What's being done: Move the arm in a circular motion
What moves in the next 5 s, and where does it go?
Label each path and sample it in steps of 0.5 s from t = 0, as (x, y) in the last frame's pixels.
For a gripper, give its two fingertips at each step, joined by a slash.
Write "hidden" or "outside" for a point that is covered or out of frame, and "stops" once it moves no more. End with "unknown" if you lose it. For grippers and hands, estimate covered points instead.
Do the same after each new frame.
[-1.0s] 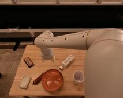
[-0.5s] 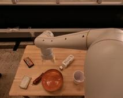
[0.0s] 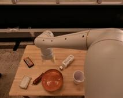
robot's right gripper: (43, 64)/(55, 63) (43, 64)/(55, 63) (43, 64)/(55, 63) (43, 64)/(56, 63) (43, 64)/(56, 63) (43, 64)/(56, 63) (44, 64)/(56, 63) (51, 63)/(63, 63) (65, 57)/(77, 58) (64, 54)/(75, 54) (53, 51)/(63, 50)

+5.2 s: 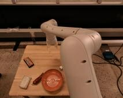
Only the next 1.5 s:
robot's right gripper: (49, 50)/(59, 49) (34, 55)/(45, 51) (27, 64)/(39, 60) (36, 71)/(48, 67)

